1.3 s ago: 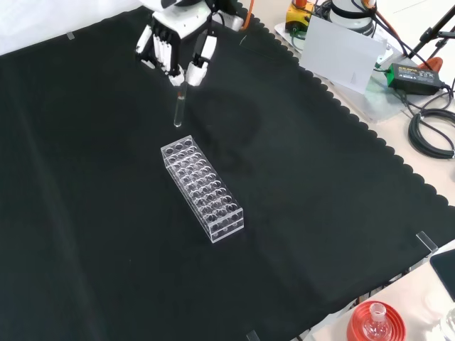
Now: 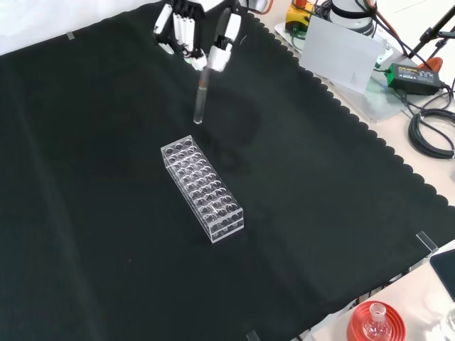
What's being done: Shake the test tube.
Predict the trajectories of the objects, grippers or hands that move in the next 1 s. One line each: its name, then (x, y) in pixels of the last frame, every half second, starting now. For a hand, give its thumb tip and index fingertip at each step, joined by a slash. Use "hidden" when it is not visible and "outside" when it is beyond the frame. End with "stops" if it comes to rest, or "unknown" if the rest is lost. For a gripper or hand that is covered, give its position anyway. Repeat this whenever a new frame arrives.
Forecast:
glass test tube: (202, 94) (200, 95) (188, 83)
white robot hand: (214, 67)/(201, 67) (212, 70)/(199, 70) (200, 61)/(186, 59)

